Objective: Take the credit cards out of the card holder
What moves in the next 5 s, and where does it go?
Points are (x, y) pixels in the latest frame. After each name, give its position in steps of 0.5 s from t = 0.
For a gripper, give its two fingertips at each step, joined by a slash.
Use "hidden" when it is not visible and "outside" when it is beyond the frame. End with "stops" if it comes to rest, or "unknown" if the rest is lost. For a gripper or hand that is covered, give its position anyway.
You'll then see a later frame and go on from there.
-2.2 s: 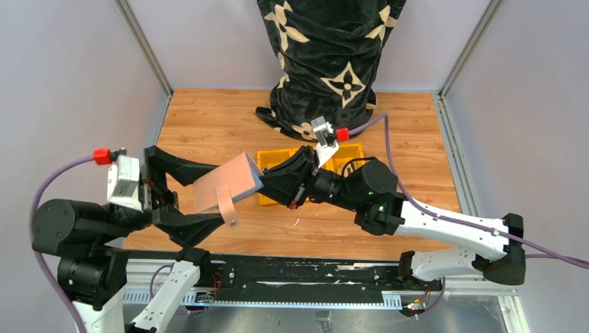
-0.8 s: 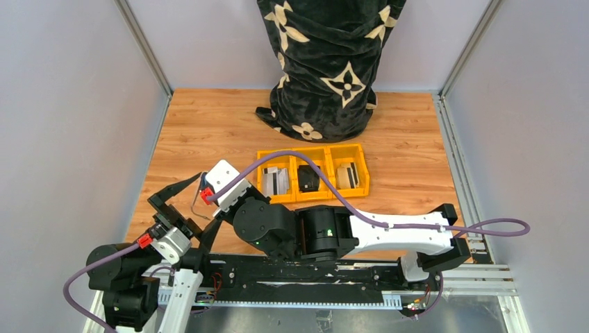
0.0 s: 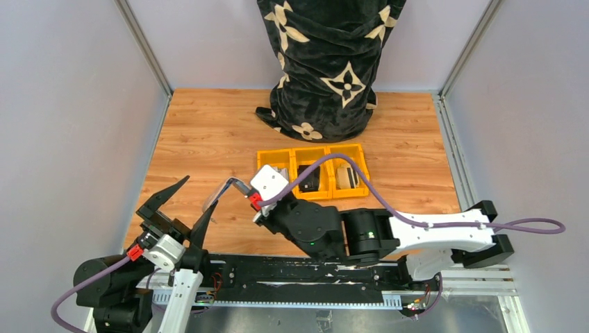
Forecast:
pink card holder with blue sleeves: (225, 193) (232, 209) (238, 214) (243, 219) (249, 218) (254, 216) (257, 210) (255, 205) (253, 198) (250, 185) (246, 176)
silver-white credit card: hidden hidden hidden (231, 218) (235, 216) (240, 213) (245, 207) (244, 199) (244, 192) (244, 182) (242, 174)
robot's left gripper: (190, 176)/(218, 200) (216, 187)/(225, 203) (235, 215)/(235, 217) (237, 215)/(237, 216) (240, 222)/(240, 223) (242, 215)/(237, 244) (241, 204)/(243, 232) (242, 198)/(242, 214) (241, 193)/(241, 193) (234, 174)/(234, 174) (236, 169)/(236, 169)
robot's right gripper: (248, 193)/(248, 193) (251, 215)/(251, 214) (265, 230)/(265, 229) (250, 225)/(252, 203) (237, 225)/(235, 217) (238, 215)/(238, 215) (261, 196)/(261, 196) (255, 191)/(255, 191) (253, 190)/(253, 189) (286, 172)/(286, 161) (239, 192)/(241, 185)

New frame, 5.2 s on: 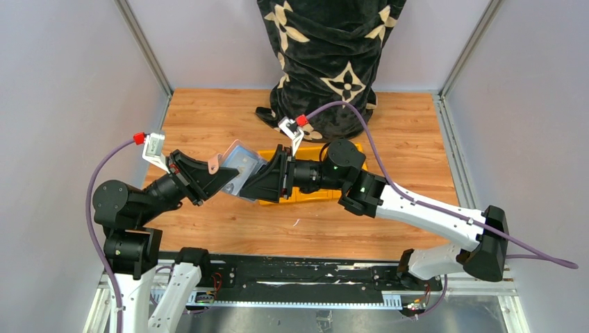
pink card holder with blue sleeves: (244, 172) (244, 174) (244, 177) (244, 179) (245, 182) (245, 180) (246, 179) (246, 176) (245, 178) (245, 182) (245, 184)
silver-white credit card: (241, 171) (241, 174) (241, 178) (241, 181) (242, 184) (245, 187) (250, 191) (284, 184) (310, 170) (284, 164) (282, 174)
robot's left gripper: (237, 171)/(237, 171) (237, 173)/(237, 173) (237, 173)/(238, 178) (237, 176)/(237, 176) (238, 178)/(238, 179) (235, 178)/(235, 178) (234, 178)/(234, 178) (234, 173)/(234, 173) (236, 175)/(236, 175) (237, 180)/(237, 180) (237, 183)/(237, 183)
robot's right gripper: (239, 192)/(241, 186) (238, 186)/(238, 185) (241, 189)/(241, 189) (246, 195)/(245, 193) (248, 197)/(248, 197) (252, 203)/(249, 199) (247, 199)/(247, 199) (285, 197)/(285, 197) (320, 166)/(320, 166) (283, 165)/(283, 165) (271, 179)/(271, 179)

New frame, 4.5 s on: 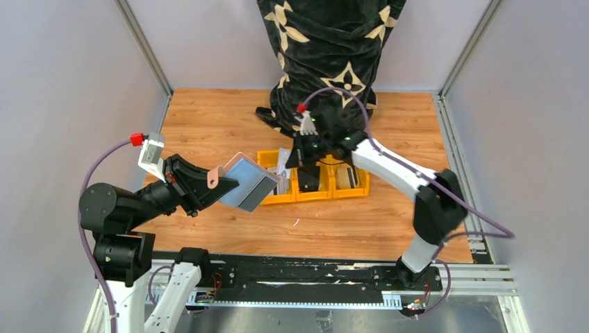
pink card holder with blue sleeves: (245, 182) (245, 184) (246, 186) (247, 192) (249, 202) (249, 206) (251, 207) (254, 199) (256, 197) (250, 204) (243, 209)
silver-white credit card: (284, 164) (282, 174) (281, 182) (278, 181) (276, 180) hidden hidden hidden (275, 179) stops
robot's left gripper: (237, 180)/(237, 180) (237, 183)/(237, 183) (237, 185)/(237, 185) (237, 187)/(237, 187) (240, 199)/(240, 199) (241, 207)/(241, 207) (236, 199)/(236, 199) (222, 183)/(234, 199) (227, 193)/(238, 219) (234, 205)/(234, 205) (233, 210)/(233, 210)
robot's right gripper: (285, 165)/(285, 165) (271, 179)/(271, 179) (264, 181)/(269, 180) (262, 156)/(275, 151) (276, 178)/(277, 154) (248, 223)/(244, 208) (238, 205)/(238, 205) (249, 200)/(249, 199) (258, 196)/(258, 196) (248, 203)/(248, 203) (243, 212)/(245, 181)

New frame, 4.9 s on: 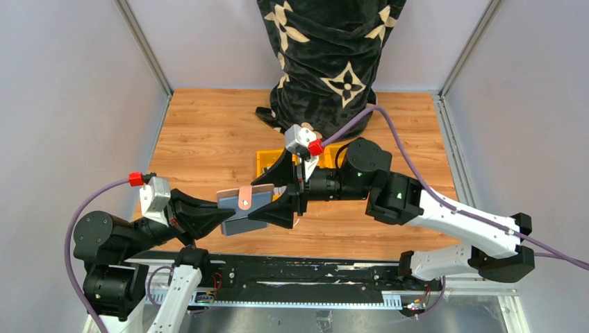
pink card holder with blue sleeves: (246, 209) (237, 211) (234, 211) (239, 207) (243, 208) (233, 214) (226, 217) (221, 204) (218, 194) (229, 201) (238, 206)
robot's left gripper: (234, 209)/(234, 209) (231, 208)/(231, 208) (219, 198)/(233, 224) (221, 199)/(238, 232) (234, 215)/(235, 217) (222, 208)/(223, 210) (219, 202)/(220, 205) (212, 193)/(214, 195) (214, 196)/(216, 199) (214, 188)/(231, 212) (226, 197)/(242, 234)
robot's right gripper: (246, 217)/(248, 188) (236, 224)/(236, 202) (235, 204)/(236, 204) (245, 202)/(245, 201) (250, 206)/(250, 206) (241, 215)/(246, 176) (227, 224)/(230, 186) (205, 226)/(220, 189) (226, 193)/(227, 191) (248, 189)/(248, 189) (236, 189)/(236, 189)

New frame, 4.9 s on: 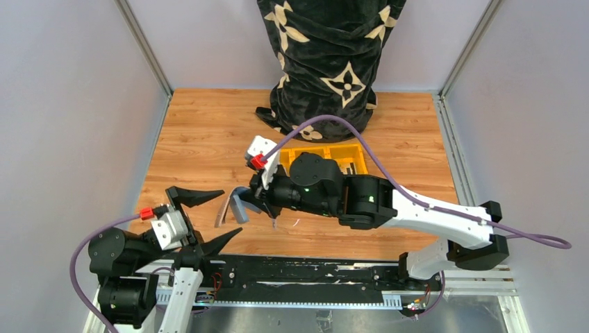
pink card holder with blue sleeves: (238, 206) (234, 204) (230, 202) (239, 200) (250, 198) (254, 200) (255, 205) (256, 211) (257, 217) (255, 204) (253, 191)
robot's left gripper: (225, 192)/(242, 227) (213, 181)/(236, 210) (216, 186)/(233, 208) (226, 204)/(228, 206) (238, 196)/(239, 198) (240, 203)/(241, 205) (240, 208)/(241, 210) (244, 211)/(246, 226) (246, 224)/(245, 230) (244, 210)/(244, 211) (244, 193)/(244, 194)
robot's right gripper: (238, 195)/(238, 195) (226, 188)/(226, 188) (239, 193)/(239, 193) (242, 222)/(254, 196) (239, 197)/(248, 169) (245, 210)/(252, 182) (258, 205)/(264, 188) (261, 216)/(261, 216) (264, 222)/(264, 222) (271, 193)/(273, 177) (257, 206)/(258, 195)

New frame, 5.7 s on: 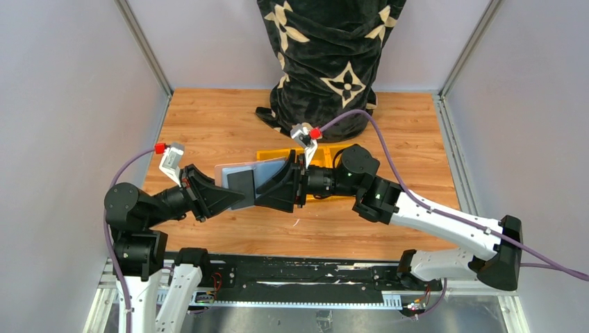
pink card holder with blue sleeves: (252, 183) (251, 184) (246, 185) (248, 190) (252, 194) (248, 195) (239, 197) stops
robot's left gripper: (244, 194)/(245, 195) (245, 194)/(245, 194) (247, 196)/(248, 201) (249, 205)/(249, 209) stops
robot's right gripper: (253, 201)/(255, 191) (249, 194)/(250, 190) (244, 189)/(244, 189) (247, 193)/(247, 193) (253, 199)/(253, 199) (249, 199)/(248, 198) (242, 203)/(242, 203) (245, 204)/(245, 202) (243, 202)/(243, 201) (250, 199)/(250, 199) (251, 196)/(250, 194)

